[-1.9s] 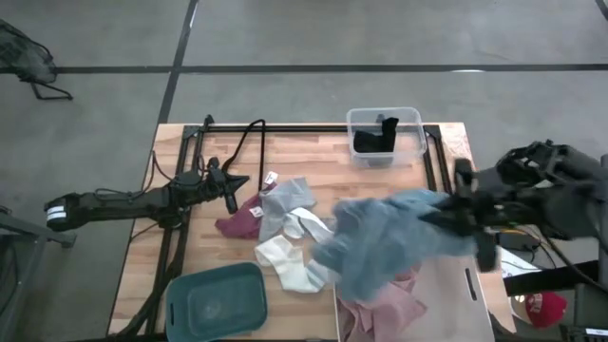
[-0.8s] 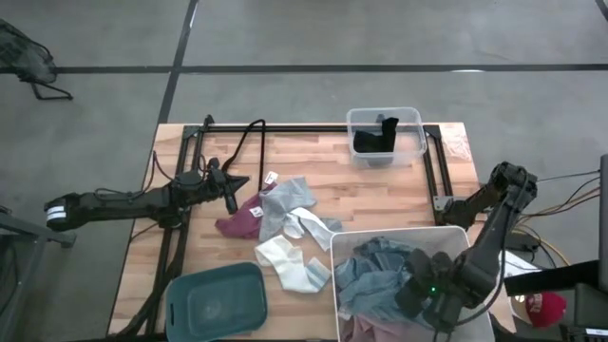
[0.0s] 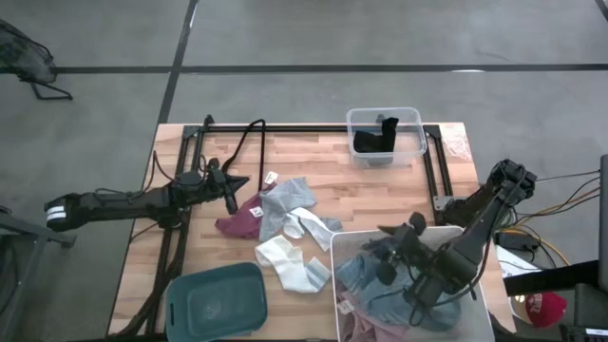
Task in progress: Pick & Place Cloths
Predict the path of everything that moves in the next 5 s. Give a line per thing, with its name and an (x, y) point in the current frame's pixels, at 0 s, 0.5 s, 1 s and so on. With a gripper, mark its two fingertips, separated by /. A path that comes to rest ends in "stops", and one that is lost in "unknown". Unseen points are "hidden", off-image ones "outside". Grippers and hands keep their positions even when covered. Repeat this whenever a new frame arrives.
robot's left gripper: (249, 179)/(249, 179) (249, 179)/(249, 179) (249, 179)/(249, 179) (249, 179)/(249, 180) (248, 175)/(248, 176) (237, 151)/(238, 151) (247, 116)/(247, 116) (270, 151)/(270, 152) (273, 184)/(276, 186) (272, 193)/(278, 198) (281, 192)/(281, 193)
robot's right gripper: (369, 239)/(377, 228) (359, 189)/(370, 181) (351, 176)/(360, 170) (339, 168)/(345, 163) (320, 152)/(323, 151) (321, 151)/(322, 150) (328, 154)/(328, 153) (323, 136)/(324, 136) (314, 125)/(314, 125) (309, 130)/(309, 130) (309, 130)/(309, 130)

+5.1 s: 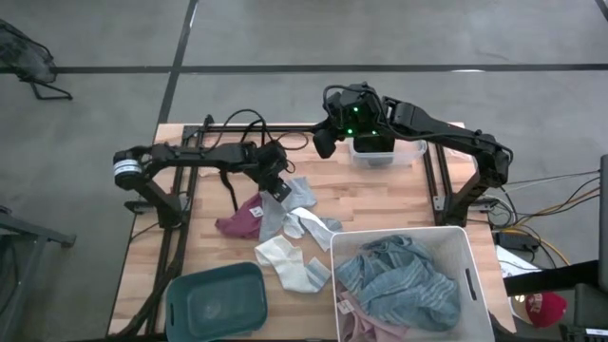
light gray cloth: (284, 203) (284, 203) (284, 203) (287, 202) (289, 180) (291, 146) (298, 130) (301, 132) (302, 139) (304, 150) (299, 160)
maroon cloth: (248, 216) (248, 216) (248, 216) (249, 215) (261, 200) (279, 170) (295, 144) (296, 145) (294, 154) (297, 163) (301, 171)
robot's left gripper: (283, 191)/(283, 191) (276, 189)/(279, 192) (272, 192)/(280, 201) (276, 200)/(277, 202) (283, 168)/(284, 169) (281, 137)/(282, 138) (286, 122)/(288, 123) (290, 120)/(291, 121) (286, 127)/(288, 128) (287, 144)/(288, 145) (293, 128)/(295, 130)
robot's right gripper: (309, 130)/(309, 130) (310, 129)/(310, 129) (310, 132)/(310, 132) (310, 133)/(310, 133) (310, 133)/(310, 133) (306, 136)/(306, 136) (305, 138)/(308, 135) (299, 134)/(302, 129) (303, 130)/(303, 130) (318, 110)/(318, 110) (320, 116)/(320, 116)

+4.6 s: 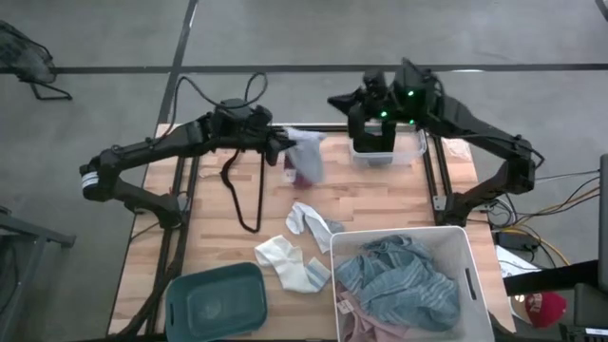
light gray cloth: (304, 152) (297, 163) (291, 173) (287, 180) (285, 179) (285, 179) (285, 178) (284, 178) (285, 173) (291, 150) (296, 132)
maroon cloth: (298, 164) (302, 172) (306, 180) stops
robot's left gripper: (293, 140)/(293, 141) (293, 128)/(294, 129) (278, 156)/(281, 158) (275, 181)/(285, 187) (280, 185)/(283, 188) (285, 167)/(285, 167) (278, 183)/(285, 188) (282, 190)/(283, 191) (284, 171)/(284, 171) (287, 130)/(288, 130) (296, 123)/(296, 123)
robot's right gripper: (323, 104)/(323, 104) (318, 121)/(318, 121) (316, 124)/(318, 121) (312, 127)/(315, 123) (308, 130)/(311, 127) (308, 130)/(309, 129) (309, 132)/(310, 130) (309, 133)/(311, 130) (311, 137)/(312, 135) (304, 138)/(307, 133) (292, 141)/(300, 126)

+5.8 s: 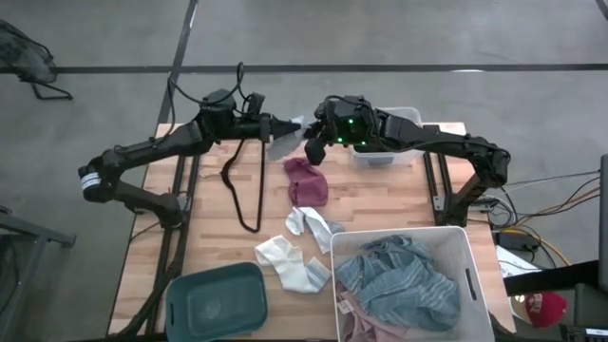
light gray cloth: (291, 138) (321, 125) (350, 122) (363, 123) (371, 130) (379, 137) (388, 143) stops
robot's left gripper: (299, 125)/(299, 125) (300, 126)/(300, 126) (298, 141)/(299, 141) (303, 163)/(303, 164) (302, 182)/(303, 182) (302, 187)/(303, 188) (309, 181)/(309, 181) (309, 170)/(309, 170) (307, 183)/(311, 189) (305, 196)/(309, 201) (307, 197)/(307, 197)
robot's right gripper: (297, 130)/(297, 130) (328, 118)/(328, 118) (359, 115)/(360, 114) (388, 121)/(389, 120) (395, 131)/(401, 128) (397, 131)/(412, 124) (359, 127)/(374, 122) (344, 131)/(357, 125) (337, 139)/(347, 134) (333, 136)/(342, 132) (330, 133)/(337, 130)

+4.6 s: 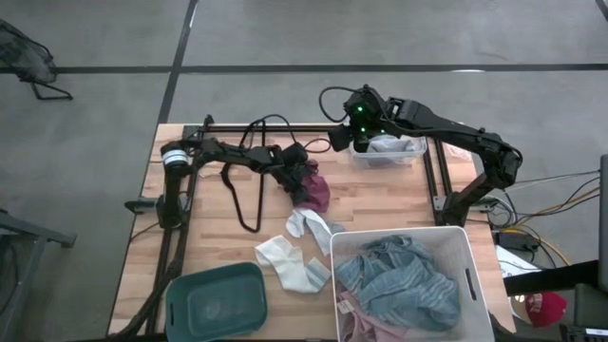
maroon cloth: (310, 188) (309, 184) (306, 171) (303, 153) (299, 134) (295, 128) (294, 128) (307, 125) (339, 113) (366, 108) (373, 125)
robot's left gripper: (305, 197)/(308, 201) (309, 193)/(309, 193) (302, 160)/(302, 160) (286, 128)/(286, 128) (285, 109)/(285, 109) (287, 100)/(287, 100) (290, 107)/(290, 107) (290, 106)/(290, 107) (288, 103)/(291, 107) (287, 115)/(291, 119) (293, 134)/(298, 136)
robot's right gripper: (332, 135)/(341, 132) (331, 133)/(336, 130) (326, 141)/(329, 139) (309, 130)/(309, 129) (304, 119)/(308, 112) (287, 126)/(296, 111) (281, 116)/(290, 104) (293, 105)/(293, 105) (319, 84)/(319, 84) (359, 87)/(360, 87) (372, 123)/(374, 121)

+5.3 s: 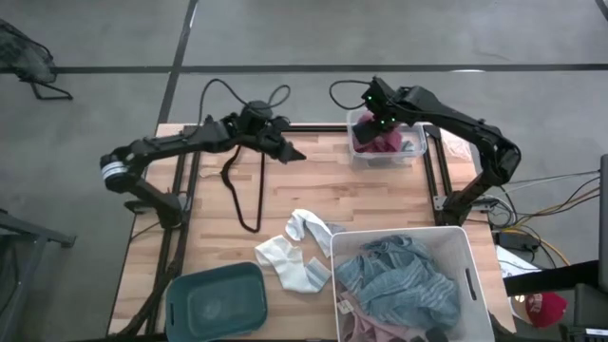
white sock: (309, 227) (309, 227) (308, 227) (306, 224) (304, 219) (257, 220) (190, 275) (218, 286) (224, 293) stops
robot's left gripper: (301, 155)/(305, 158) (302, 195)/(303, 201) (301, 207)/(303, 214) (301, 211)/(302, 215) (294, 199)/(294, 200) (255, 210)/(255, 210) (197, 263)/(197, 263) (205, 279)/(207, 282) (228, 266)/(229, 271) (269, 221)/(271, 227) (281, 228)/(283, 235)
robot's right gripper: (369, 132)/(377, 128) (351, 107)/(366, 99) (329, 101)/(343, 92) (325, 101)/(337, 94) (324, 102)/(334, 97) (325, 103)/(333, 97) (325, 102)/(332, 98) (326, 102)/(332, 98) (326, 101)/(329, 99) (325, 101)/(326, 100) (322, 104)/(324, 103)

